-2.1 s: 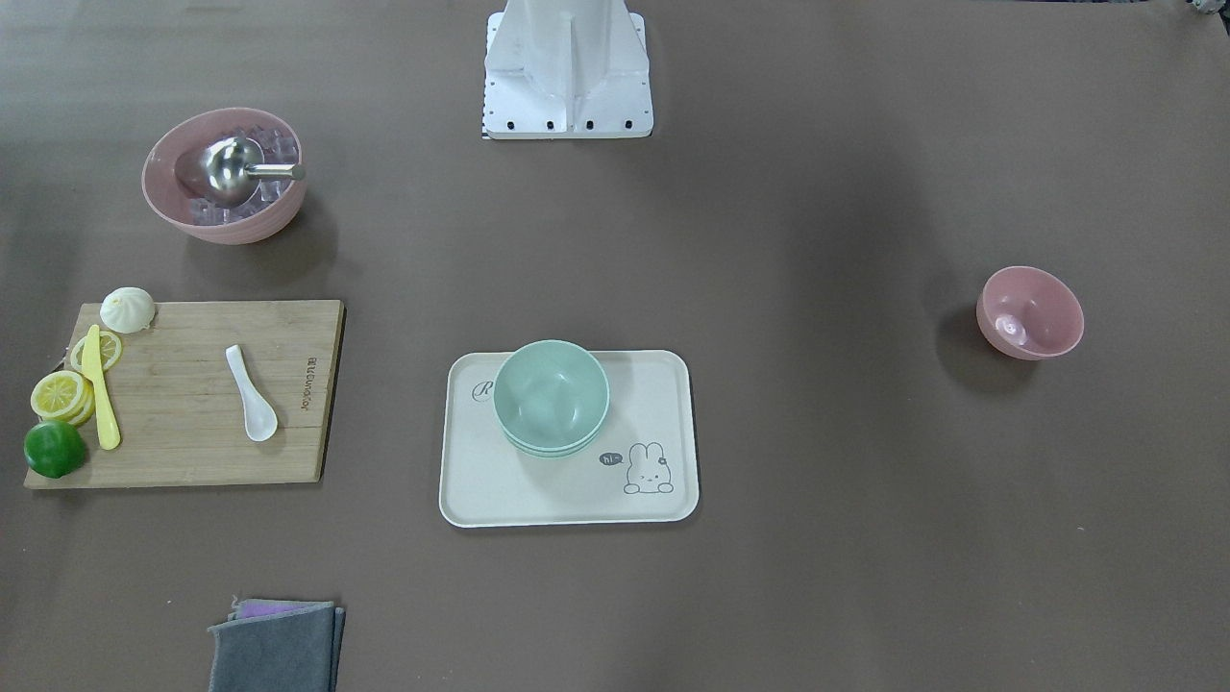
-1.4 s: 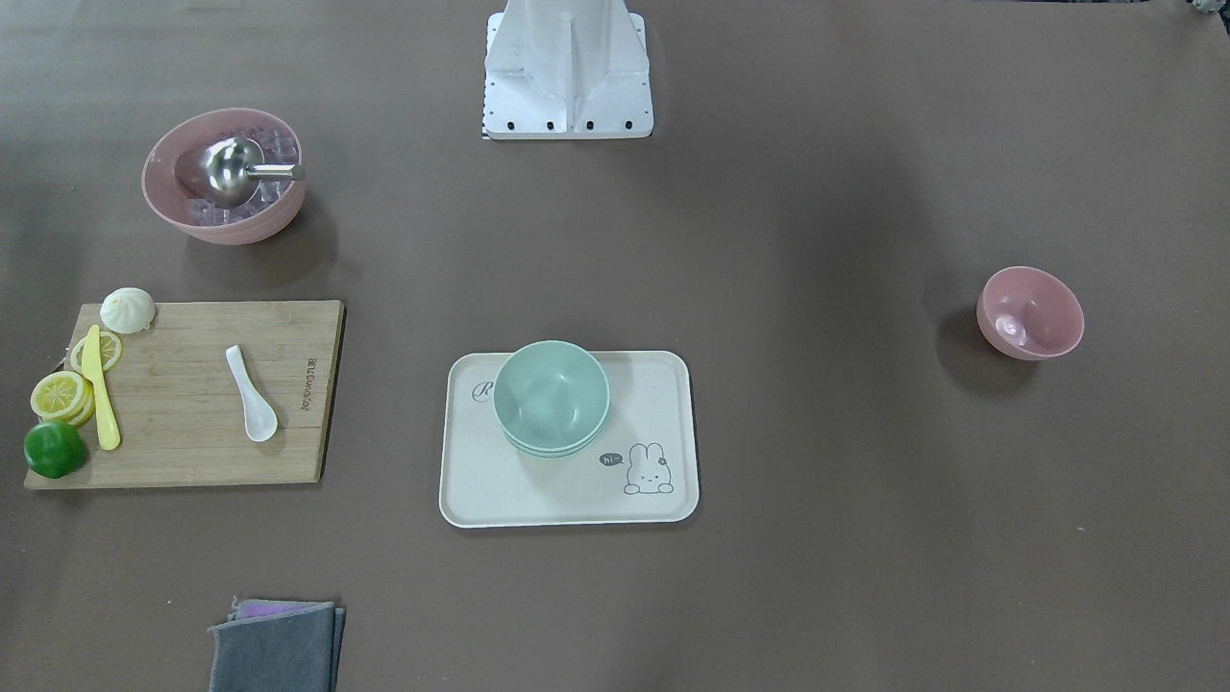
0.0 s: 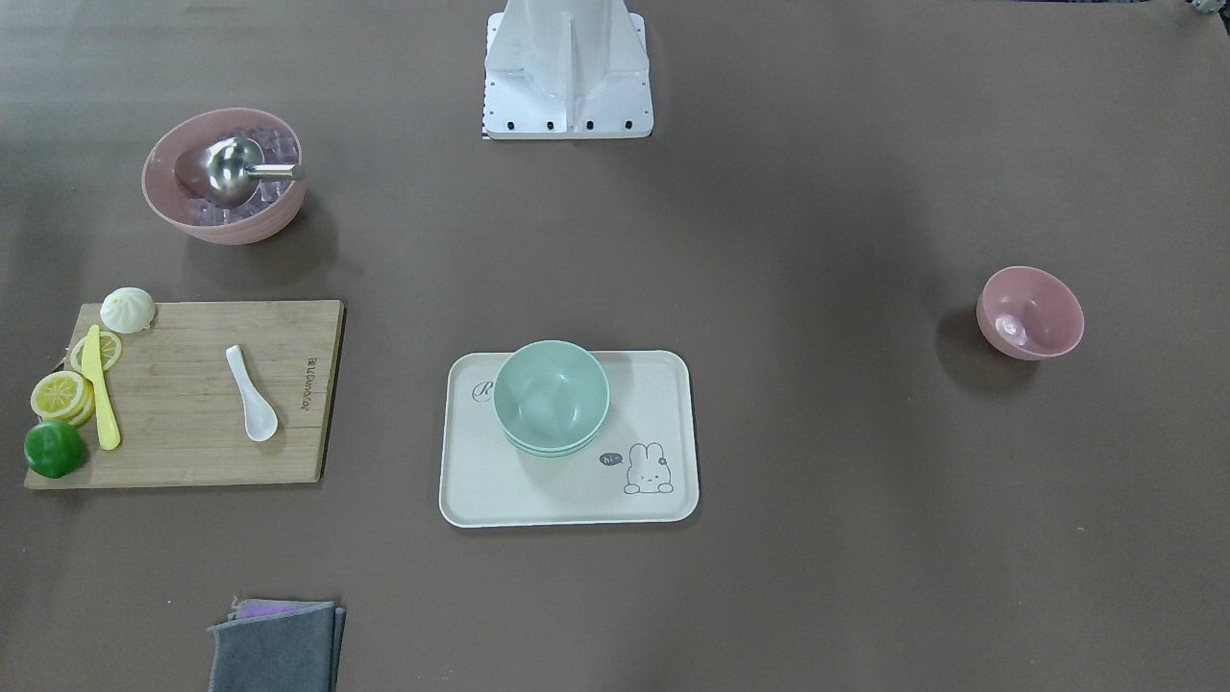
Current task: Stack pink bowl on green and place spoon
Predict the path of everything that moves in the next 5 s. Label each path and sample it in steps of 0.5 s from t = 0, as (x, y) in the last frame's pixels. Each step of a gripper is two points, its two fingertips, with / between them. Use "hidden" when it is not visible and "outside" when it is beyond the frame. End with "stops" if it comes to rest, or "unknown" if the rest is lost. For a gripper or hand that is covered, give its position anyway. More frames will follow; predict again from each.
small pink bowl: (1030, 313) (1030, 313) (1030, 313) (1030, 313) (1029, 313) (1000, 315) (970, 317) (861, 327) (727, 340) (593, 353) (546, 369)
robot's left gripper: outside outside/(1214, 319) (1212, 331)/(1139, 322) (1138, 326)/(1076, 315) (1110, 332)/(1064, 320) (1067, 324)/(1065, 324) (1020, 325)/(1018, 324) (897, 350)/(894, 350) (689, 325)/(686, 325) (605, 342)/(602, 342) (604, 363)/(601, 363)

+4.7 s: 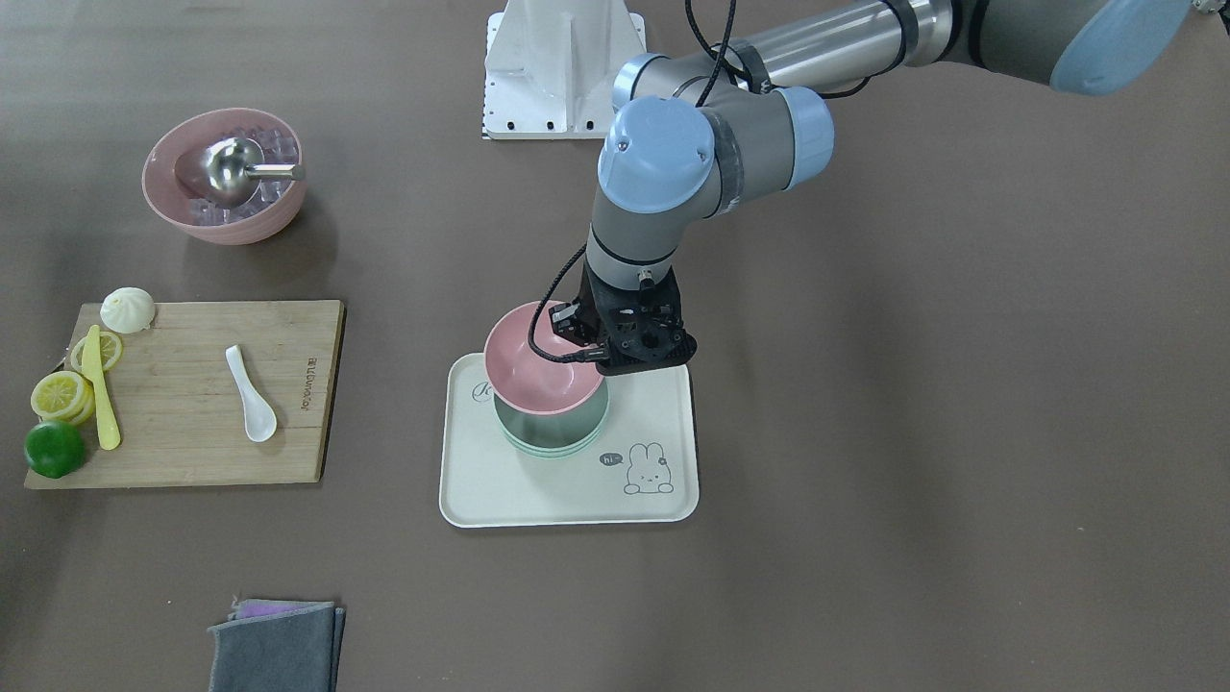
small pink bowl: (544, 358) (548, 375) (549, 386) stops
robot's left gripper: (603, 350)/(600, 351) (606, 367)/(604, 367) (607, 382)/(604, 382) (603, 385)/(599, 385) (619, 391)/(573, 394) (702, 385)/(635, 383) (985, 388)/(912, 371) (1195, 367)/(1120, 343) (1221, 358)/(1146, 333) stops
robot's right gripper: outside outside outside outside outside outside (108, 363)/(19, 384) (231, 360)/(150, 387) (274, 358)/(206, 386) (263, 366)/(215, 386) (260, 368)/(217, 385)

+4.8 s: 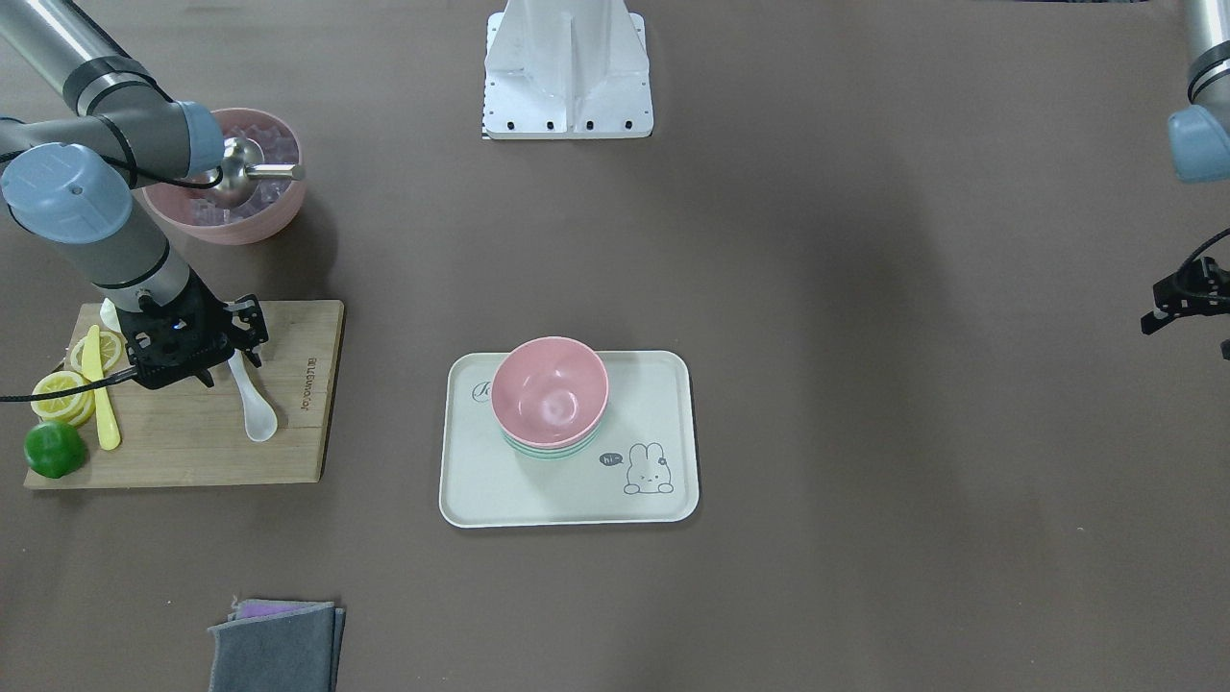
white soup spoon: (252, 398) (252, 398) (253, 398) (263, 398) (307, 401) (382, 397) (494, 386) (552, 381) stops
robot's right gripper: (259, 368)/(215, 386) (260, 368)/(221, 384) (260, 369)/(227, 382) (256, 371)/(242, 377) (282, 375)/(267, 381) (397, 347)/(381, 351) (541, 335)/(525, 336) (564, 358)/(549, 358) (555, 360)/(540, 360) (563, 359)/(531, 358) (563, 369)/(485, 367)

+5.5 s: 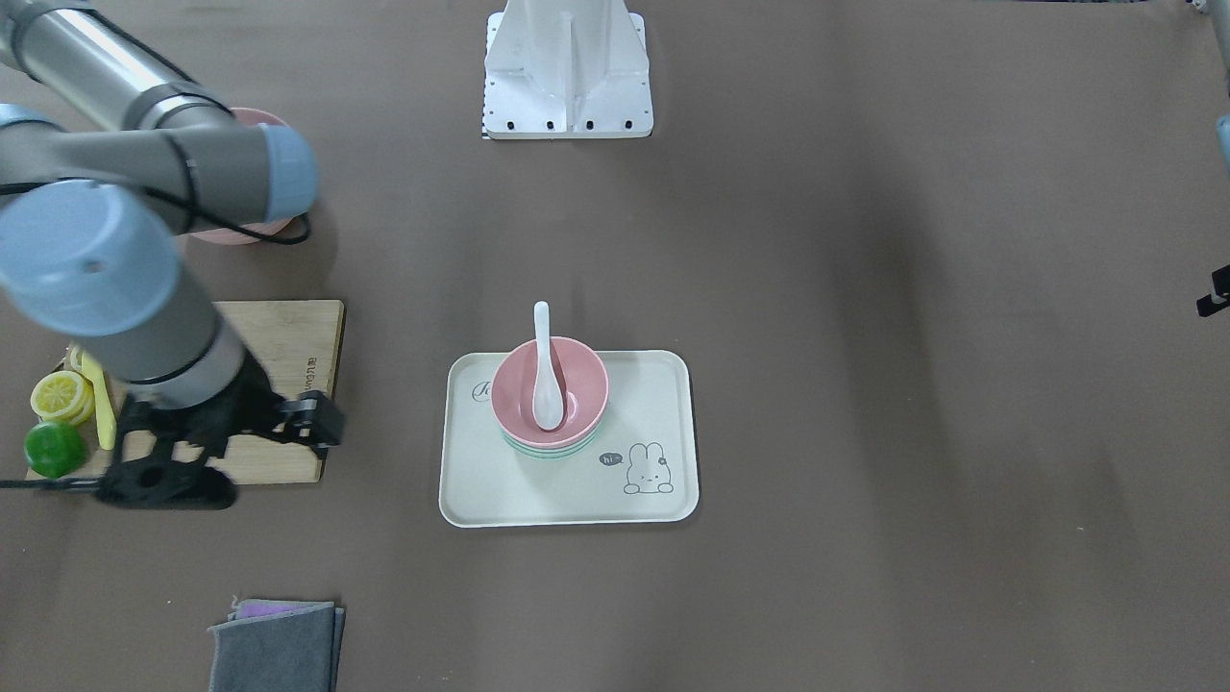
robot's left gripper: outside/(1203, 315) outside outside outside outside stops
robot's right gripper: (319, 454)/(227, 452) (11, 446)/outside outside outside outside outside outside outside stops

